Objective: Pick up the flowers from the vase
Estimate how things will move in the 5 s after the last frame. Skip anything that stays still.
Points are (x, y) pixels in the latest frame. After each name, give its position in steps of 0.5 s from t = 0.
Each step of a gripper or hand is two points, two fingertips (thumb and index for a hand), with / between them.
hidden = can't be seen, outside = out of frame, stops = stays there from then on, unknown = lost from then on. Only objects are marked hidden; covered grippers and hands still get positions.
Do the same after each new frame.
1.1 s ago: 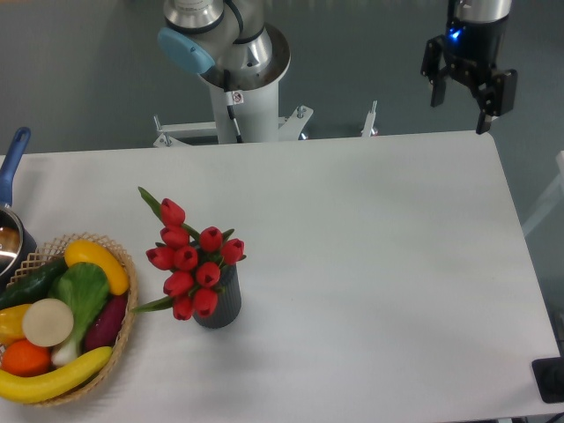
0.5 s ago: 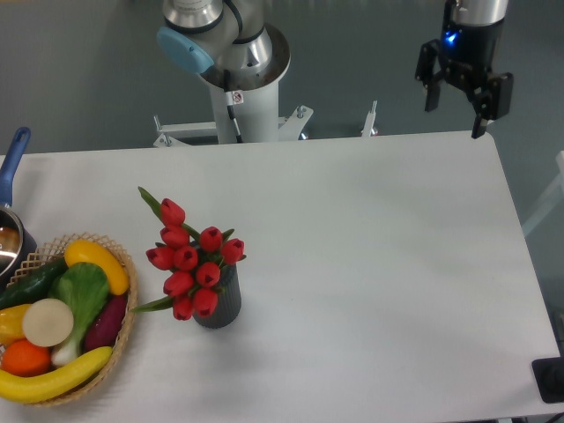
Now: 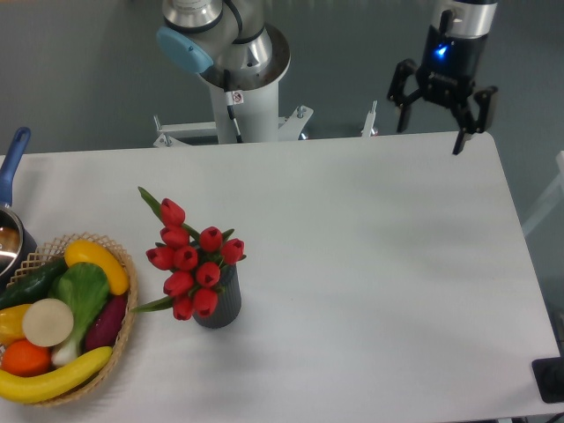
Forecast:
gripper: (454, 150)/(402, 130) (397, 188)/(345, 169) (346, 194)/(296, 173) (297, 206)/(249, 178) (262, 243)/(222, 210) (245, 259)/(208, 222) (234, 269)/(198, 231) (224, 278)/(189, 238) (218, 282)/(183, 241) (209, 279)/(186, 251) (206, 278)/(188, 257)

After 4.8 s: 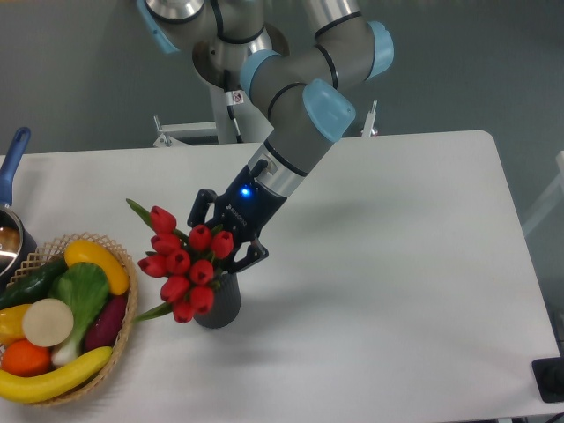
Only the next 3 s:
red tulip bouquet: (184, 263) (184, 259) (185, 234) (237, 205) (298, 179) (359, 173) (365, 188)
dark gray ribbed vase: (215, 287) (215, 287) (211, 286) (208, 281) (197, 270) (191, 257) (191, 257)
human hand: outside (221, 343)/(194, 365) (234, 332)/(186, 368) (239, 307)/(185, 330) (233, 285)/(179, 301) (200, 384)/(181, 375) outside
gripper: (207, 279)/(187, 255) (204, 274)/(185, 253) (200, 250)/(178, 229) (224, 229)/(197, 205) (307, 209)/(274, 187) (365, 200)/(330, 183) (369, 215)/(335, 197)

